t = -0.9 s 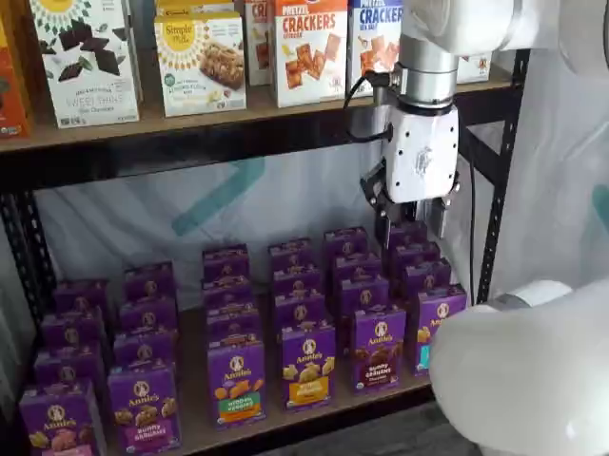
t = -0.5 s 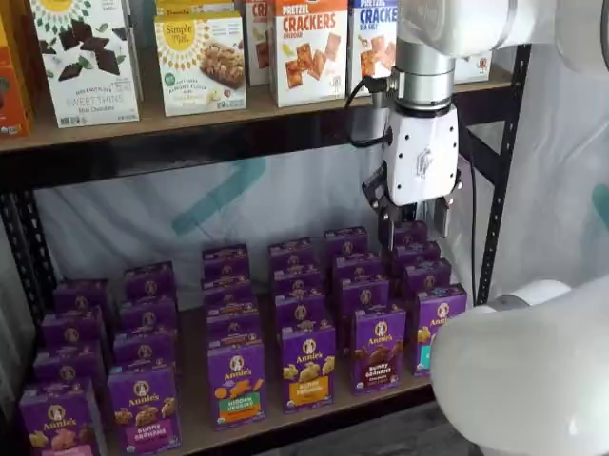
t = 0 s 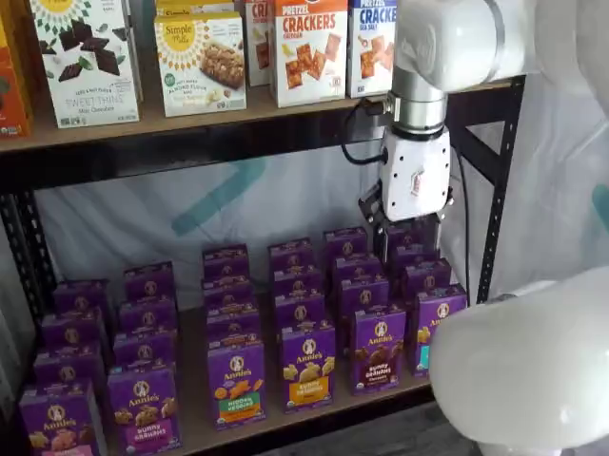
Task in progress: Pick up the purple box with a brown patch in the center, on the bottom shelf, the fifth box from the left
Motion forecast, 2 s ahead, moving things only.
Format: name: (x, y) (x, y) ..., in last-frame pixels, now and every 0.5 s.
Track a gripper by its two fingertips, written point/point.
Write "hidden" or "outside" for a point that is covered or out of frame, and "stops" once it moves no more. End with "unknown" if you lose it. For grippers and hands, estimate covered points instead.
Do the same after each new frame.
robot gripper: (383, 262)/(435, 252) (377, 289)/(425, 279) (369, 310)/(414, 301) (359, 323)/(403, 313) (349, 335)/(392, 326)

